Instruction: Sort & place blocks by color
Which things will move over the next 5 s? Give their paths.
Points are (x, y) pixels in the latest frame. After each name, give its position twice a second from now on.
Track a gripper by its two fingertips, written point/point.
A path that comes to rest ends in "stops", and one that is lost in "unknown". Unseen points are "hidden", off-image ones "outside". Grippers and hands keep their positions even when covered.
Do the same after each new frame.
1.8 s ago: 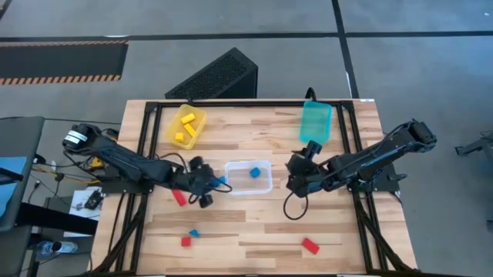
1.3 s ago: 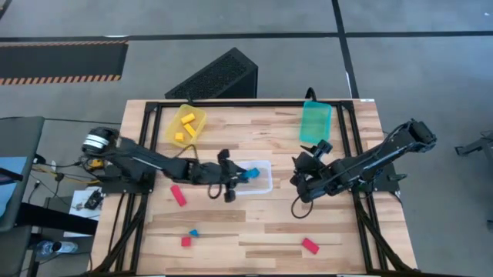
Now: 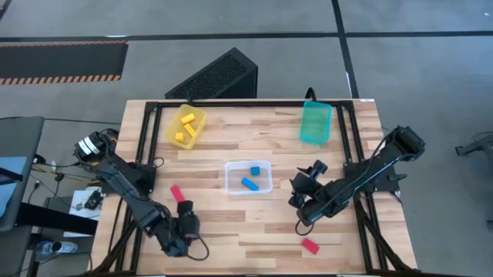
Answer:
robot's left gripper: (199, 225)/(198, 238) (195, 227)/(194, 239) (199, 228)/(199, 232) (222, 215)/(221, 218) (239, 186)/(239, 190) (243, 174)/(243, 178) (231, 162)/(233, 173) (184, 186)/(190, 197) (176, 198)/(174, 210) (171, 194)/(181, 198) (171, 197)/(178, 202)

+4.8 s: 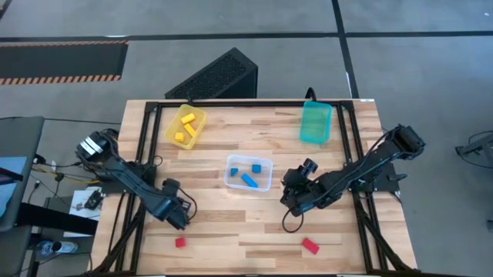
long red block: hidden hidden hidden hidden (183, 186) hidden hidden (189, 187) (200, 197) (225, 188) (231, 185)
robot's left gripper: (165, 197)/(175, 201) (188, 191)/(189, 191) (198, 191)/(199, 193) (174, 184)/(180, 193) (191, 188)/(191, 188) (186, 181)/(190, 186) (183, 184)/(187, 191) (187, 181)/(188, 185) (201, 194)/(202, 198) (226, 186)/(226, 189) (233, 185)/(233, 187)
robot's right gripper: (281, 181)/(288, 169) (265, 190)/(271, 178) (252, 208)/(256, 196) (253, 208)/(256, 195) (252, 207)/(256, 195) (250, 212)/(254, 199) (250, 210)/(253, 198) (251, 211)/(254, 199) (245, 211)/(248, 199) (242, 208)/(245, 197) (237, 192)/(241, 181)

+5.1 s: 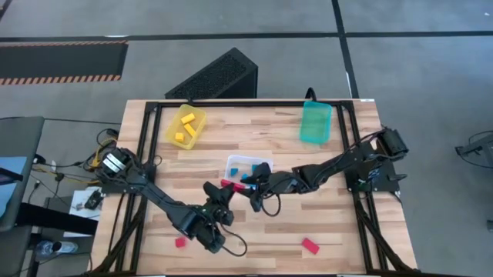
long red block: (233, 185) (262, 159) (305, 126) hidden hidden (313, 129) stops
red cube: (180, 242) (180, 242) (180, 242) (180, 242) hidden hidden hidden (209, 219) (231, 200) (240, 194) (244, 192)
robot's left gripper: (234, 184)/(234, 187) (233, 180)/(236, 187) (218, 186)/(222, 196) (203, 212)/(206, 223) (189, 228)/(193, 238) (177, 239)/(180, 249) (182, 237)/(182, 245) (210, 214)/(212, 219) (231, 193)/(233, 197) (238, 189)/(240, 194) (241, 189)/(243, 194)
robot's right gripper: (237, 191)/(240, 182) (256, 170)/(257, 168) (318, 126)/(320, 125) (315, 124)/(321, 121) (294, 143)/(305, 136) (286, 152)/(295, 144) (285, 155)/(293, 146) (261, 185)/(263, 174) (247, 199)/(247, 189) (239, 199)/(240, 187) (238, 198)/(239, 190)

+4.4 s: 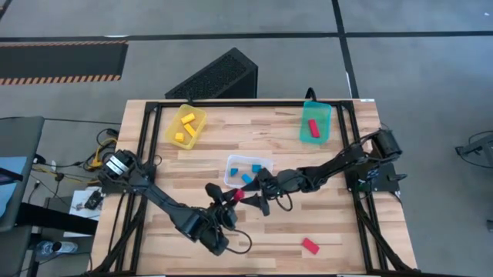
red cube: (239, 195) (243, 193) (253, 183) hidden hidden hidden (320, 129) stops
flat red rectangular block: (310, 245) (310, 245) (310, 245) (310, 245) (310, 245) (310, 245) (310, 245) (310, 245) (311, 245) (315, 229) (300, 210)
robot's left gripper: (237, 189)/(239, 194) (241, 189)/(242, 194) (240, 191)/(243, 200) (241, 189)/(245, 201) (261, 191)/(262, 204) (289, 212)/(286, 226) (309, 234)/(301, 245) (313, 236)/(306, 247) (308, 242)/(304, 248) (311, 226)/(309, 231) (295, 203)/(293, 209)
robot's right gripper: (240, 201)/(240, 191) (238, 200)/(240, 189) (249, 187)/(250, 182) (305, 137)/(309, 134) (315, 129)/(324, 125) (304, 153)/(314, 145) (306, 181)/(313, 171) (305, 184)/(312, 175) (306, 184)/(312, 175) (305, 183)/(313, 174) (308, 188)/(312, 179)

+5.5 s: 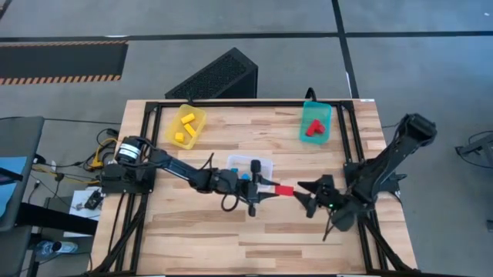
flat red rectangular block: (284, 190) (284, 190) (283, 190) (292, 168) (303, 144) hidden hidden hidden hidden (316, 135) (316, 135)
robot's left gripper: (280, 186)/(279, 192) (280, 186)/(279, 192) (279, 187)/(278, 192) (279, 180)/(279, 188) (273, 158)/(276, 171) (272, 158)/(274, 169) (272, 161)/(274, 171) (269, 161)/(271, 172) (228, 150)/(231, 160) (199, 151)/(199, 155) (190, 151)/(190, 151)
robot's right gripper: (292, 191)/(298, 182) (283, 195)/(288, 186) (282, 193)/(287, 184) (283, 189)/(284, 187) (301, 144)/(303, 143) (315, 132)/(317, 131) (317, 131)/(319, 131) (312, 131)/(321, 128) (281, 156)/(285, 148) (305, 165)/(305, 165) (311, 162)/(311, 162)

